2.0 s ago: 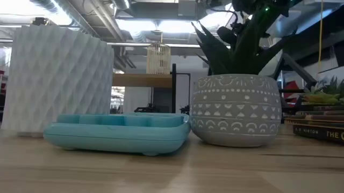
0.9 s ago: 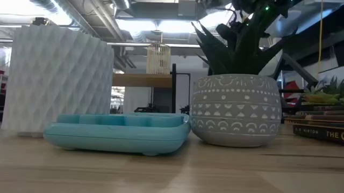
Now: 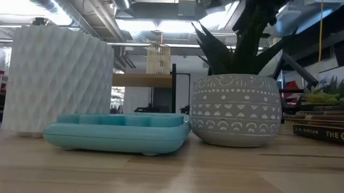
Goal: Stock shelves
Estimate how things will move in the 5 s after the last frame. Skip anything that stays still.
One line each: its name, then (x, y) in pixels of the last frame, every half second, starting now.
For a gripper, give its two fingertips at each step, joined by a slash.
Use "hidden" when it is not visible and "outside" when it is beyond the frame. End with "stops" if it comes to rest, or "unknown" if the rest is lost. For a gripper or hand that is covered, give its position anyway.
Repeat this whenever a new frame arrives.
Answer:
brown notebook: (327, 109) (327, 109) (327, 109) (327, 109) (324, 109) (319, 109) (319, 109) (319, 109) (313, 112) (307, 113) (304, 113)
right gripper: (234, 30)/(247, 32) outside outside outside outside (324, 57)/(333, 70) (286, 74)/(299, 78) (295, 105)/(302, 118) (291, 87)/(297, 102) (310, 58)/(318, 65) (278, 75)/(290, 88)

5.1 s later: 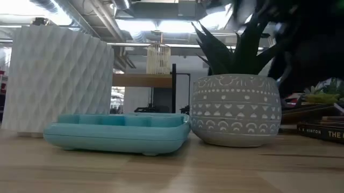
succulent in gray patterned pot: (238, 88) (234, 89) (228, 93) stops
brown notebook: (303, 113) (298, 114) (288, 115) (284, 94) (258, 45) (253, 18) (251, 38) (235, 53) (231, 67) (229, 73) (225, 79)
right gripper: (269, 80)/(281, 95) (276, 113)/(283, 121) (289, 127)/(295, 131) (284, 88)/(289, 92) (273, 56)/(276, 59) outside (253, 35)/(257, 36) (235, 50)/(239, 51) (230, 68)/(233, 70) (228, 75)/(232, 76) (224, 82)/(228, 84)

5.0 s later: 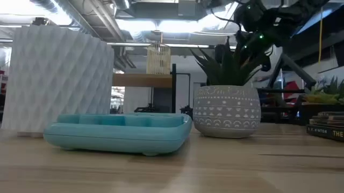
right gripper: (224, 82)/(228, 84) (222, 85)/(226, 86) (219, 88)/(224, 90) (217, 84)/(228, 87) (219, 76)/(232, 78) (229, 74)/(241, 77) (231, 83)/(240, 85) (225, 87)/(231, 89) (223, 84)/(229, 86) (228, 80)/(233, 82) (229, 97)/(234, 99)

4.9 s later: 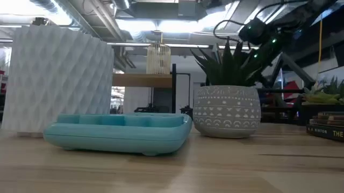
succulent in gray patterned pot: (228, 93) (228, 93) (228, 93) (228, 93) (228, 93) (228, 93) (228, 93) (228, 93) (227, 94) (217, 94) (198, 94)
white textured planter: (59, 81) (59, 81) (59, 81) (59, 81) (59, 81) (59, 78) (45, 81) (34, 84) stops
left gripper: outside outside outside outside (149, 38)/(153, 35) (173, 68)/(178, 65) (172, 89)/(181, 88) (174, 100)/(184, 98) (191, 98)/(197, 95) (193, 99)/(197, 94) (183, 86)/(187, 83)
right gripper: (231, 97)/(236, 99) (225, 96)/(231, 98) (232, 76)/(238, 78) (244, 30)/(248, 33) (278, 71)/(301, 65) (270, 99)/(293, 94) (264, 107)/(281, 109) (260, 109)/(273, 116) (255, 106)/(264, 114) (238, 94)/(245, 105) (187, 81)/(192, 86)

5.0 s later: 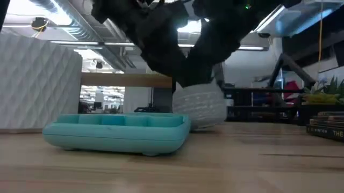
succulent in gray patterned pot: (198, 94) (195, 98) (195, 98) (190, 99) (168, 94) (150, 96) (151, 99) stops
left gripper: (183, 86)/(187, 83) (170, 76)/(174, 73) (160, 103)/(165, 98) (164, 112)/(168, 108) (147, 111)/(150, 107) (132, 113)/(136, 109) (135, 111)/(138, 108) (138, 109)/(140, 107) (129, 109)/(132, 107) (123, 77)/(126, 75) (122, 63)/(125, 60)
right gripper: (187, 81)/(192, 86) (203, 65)/(207, 68) (229, 104)/(235, 109) (212, 117)/(217, 121) (182, 106)/(186, 109) (160, 109)/(164, 111) (154, 105)/(157, 108) (155, 102)/(158, 105) (162, 96)/(166, 99) (147, 112)/(151, 114) (148, 110)/(152, 112)

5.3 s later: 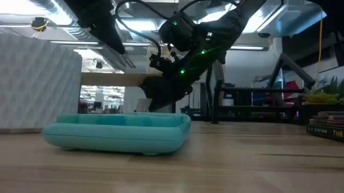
The Outsiders paperback: (336, 133) (336, 133) (336, 133) (336, 133) (336, 133) (334, 134) (333, 134) (326, 137) (309, 140) (299, 141) (291, 141)
thin dark notebook: (338, 114) (338, 114) (338, 114) (338, 114) (336, 113) (332, 113) (328, 112) (316, 110) (303, 109) (296, 109) (291, 109)
thin dark notebook: (336, 118) (336, 118) (336, 118) (336, 118) (335, 118) (333, 118) (330, 117) (320, 117) (306, 118) (298, 118) (292, 118)
thin dark notebook: (336, 123) (336, 123) (336, 123) (336, 123) (335, 123) (333, 123) (331, 124) (322, 125) (307, 127) (297, 127) (291, 127)
left gripper: (122, 54)/(125, 51) (122, 54)/(125, 51) (135, 49)/(139, 45) (174, 58)/(181, 51) (201, 82)/(212, 74) (207, 102)/(217, 96) (212, 121)/(221, 118) (214, 128)/(225, 125) (215, 128)/(226, 124) (212, 128)/(222, 123) (208, 128)/(218, 122)
right gripper: (148, 109)/(152, 112) (159, 101)/(162, 103) (210, 47)/(216, 49) outside outside outside outside outside outside outside (336, 94)/(343, 102)

